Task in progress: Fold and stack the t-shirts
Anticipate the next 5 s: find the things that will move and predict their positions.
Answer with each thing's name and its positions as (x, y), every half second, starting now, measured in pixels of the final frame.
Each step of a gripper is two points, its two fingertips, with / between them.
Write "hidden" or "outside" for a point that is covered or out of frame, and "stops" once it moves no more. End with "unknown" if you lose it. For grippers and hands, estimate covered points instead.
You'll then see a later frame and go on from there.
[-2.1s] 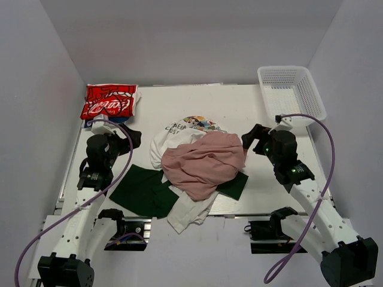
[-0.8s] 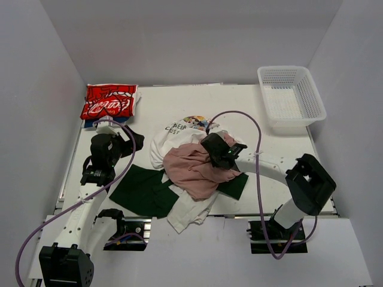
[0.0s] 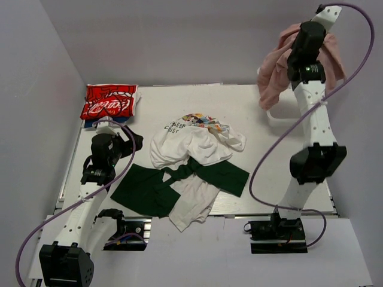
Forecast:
pink t-shirt: (297, 63) (290, 99) (290, 99) (290, 99) (290, 99) (290, 99) (290, 99) (290, 99) hidden (290, 99) hidden
white t-shirt with colourful cartoon print: (194, 139) (194, 139) (194, 139) (193, 141) (205, 123) (249, 82) (283, 86) (285, 92) stops
white Charlie Brown t-shirt with green sleeves: (178, 188) (178, 188) (178, 188) (178, 188) (178, 188) (178, 188) (178, 188) (178, 188) (181, 186) (183, 184) (180, 174)
robot's left gripper: (125, 144)/(141, 137) (125, 146)/(141, 139) (127, 145)/(143, 139) (127, 145)/(143, 139) (126, 145)/(143, 138) (126, 146)/(143, 140) (125, 150)/(141, 142) (123, 174)/(137, 161) (129, 180)/(138, 172) (140, 166)/(140, 166) (136, 158)/(136, 158)
robot's right gripper: (308, 37)/(308, 37) (283, 83)/(299, 88) (217, 80)/(234, 74) (193, 137)/(205, 128) (204, 121)/(204, 121) (281, 52)/(281, 52) (301, 81)/(308, 85) (269, 84)/(288, 88) (224, 143)/(242, 140) (226, 191)/(244, 186) (233, 184)/(233, 184)

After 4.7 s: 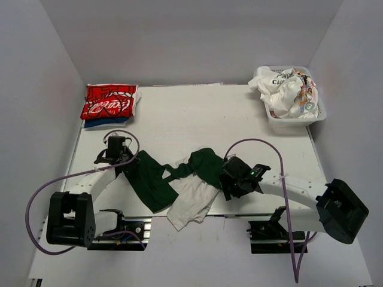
white Charlie Brown t-shirt with green sleeves: (182, 184) (178, 167) (180, 146) (189, 144) (191, 157) (191, 175) (192, 174) (194, 171) (204, 159) (219, 157) (221, 157)
robot's left gripper: (137, 163)/(137, 163) (132, 144)/(132, 144) (106, 94)/(106, 94) (16, 73)/(16, 73) (50, 78)/(50, 78) (107, 139)/(122, 127) (131, 125)/(148, 118) (147, 141)/(163, 136) (156, 167)/(173, 163) (184, 192)/(202, 197) (203, 164)/(219, 172)
robot's right gripper: (226, 196)/(242, 191) (235, 162)/(235, 162) (270, 102)/(270, 102) outside (327, 65)/(327, 65) (261, 118)/(280, 118) (234, 147)/(252, 148) (227, 161)/(244, 162) (221, 116)/(237, 118) (216, 110)/(231, 108) (232, 152)/(248, 156)

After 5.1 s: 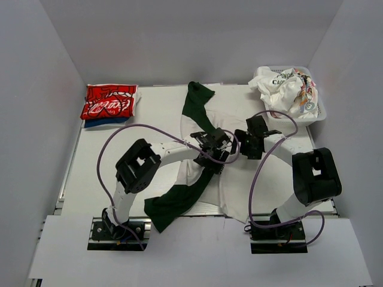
white Charlie Brown t-shirt with green sleeves: (221, 157) (221, 157) (218, 157) (211, 154) (212, 154) (213, 154) (215, 153) (218, 153) (219, 151) stops
robot's left gripper: (203, 165)/(217, 172) (203, 163)/(203, 163) (156, 141)/(156, 141) (119, 139)/(133, 133) (151, 120)/(168, 119) (180, 126)/(194, 128) (163, 109)/(178, 109) (154, 108)/(168, 108) (147, 110)/(161, 109) (139, 109)/(155, 106) (166, 134)/(184, 131)
robot's right gripper: (231, 153)/(247, 157) (237, 149)/(252, 155) (238, 148)/(253, 155) (241, 145)/(256, 152) (243, 146)/(258, 152) (244, 145)/(260, 151) (248, 145)/(264, 152) (251, 146)/(267, 152) (253, 145)/(269, 151) (251, 137)/(268, 141) (231, 143)/(248, 145)

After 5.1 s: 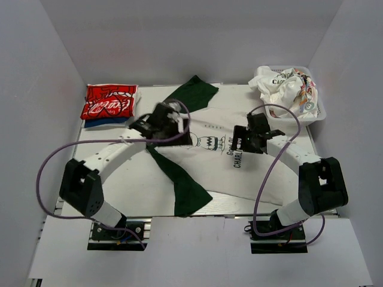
white Charlie Brown t-shirt with green sleeves: (219, 149) (219, 149) (219, 149) (218, 149) (217, 149) (214, 150) (214, 150) (213, 149) (207, 147) (192, 139) (193, 138)
robot's left gripper: (174, 145)/(191, 144) (197, 191)/(214, 198) (205, 194)/(209, 196) (199, 193)/(199, 193) (163, 201)/(163, 201) (144, 216)/(148, 213) (166, 181)/(187, 178) (178, 117)/(196, 115) (166, 114)/(181, 112) (146, 110)/(160, 104) (151, 106)/(165, 103)
robot's right gripper: (232, 148)/(249, 150) (238, 157)/(255, 162) (239, 156)/(256, 161) (240, 156)/(256, 161) (240, 156)/(256, 161) (240, 156)/(257, 161) (242, 147)/(258, 152) (238, 134)/(254, 138) (229, 127)/(245, 129) (221, 114)/(236, 115) (232, 97)/(246, 100)

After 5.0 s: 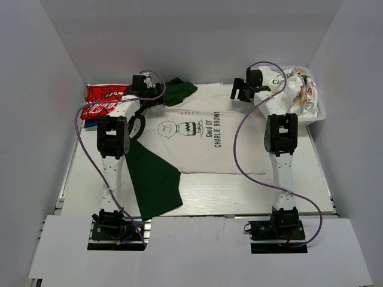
white Charlie Brown t-shirt with green sleeves: (193, 138) (193, 138) (193, 138) (193, 138) (193, 137) (194, 135) (195, 132) (195, 125) (195, 119) (195, 115) (195, 114)
robot's left gripper: (151, 106)/(165, 103) (147, 122)/(163, 116) (140, 196)/(156, 186) (140, 218)/(156, 210) (150, 209)/(150, 209) (159, 190)/(159, 190) (164, 167)/(164, 167) (164, 124)/(164, 124) (157, 102)/(157, 102) (147, 96)/(148, 96) (145, 97)/(159, 94)
robot's right gripper: (232, 97)/(246, 100) (218, 104)/(234, 104) (237, 132)/(254, 136) (239, 135)/(256, 140) (243, 147)/(260, 153) (249, 170)/(265, 177) (256, 168)/(256, 168) (254, 144)/(254, 144) (257, 129)/(257, 129) (256, 122)/(259, 124) (240, 123)/(256, 129)

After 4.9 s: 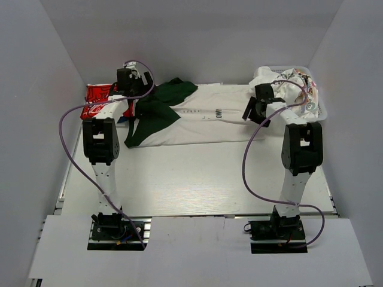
white Charlie Brown t-shirt with green sleeves: (195, 114) (195, 114) (194, 131) (193, 153) stops
robot's left gripper: (144, 93)/(158, 90) (148, 126)/(161, 121) (147, 147)/(160, 140) (135, 158)/(150, 148) (143, 104)/(159, 97) (146, 89)/(162, 85) (149, 100)/(163, 97) (159, 97)/(159, 97) (159, 99)/(159, 99) (159, 95)/(159, 95) (157, 104)/(157, 104)
robot's right gripper: (246, 120)/(259, 125) (234, 128)/(250, 132) (236, 148)/(252, 154) (244, 154)/(261, 161) (238, 72)/(258, 77) (237, 105)/(254, 109) (241, 106)/(257, 111) (240, 113)/(255, 117) (243, 115)/(257, 120) (248, 123)/(257, 125) (251, 127)/(251, 127)

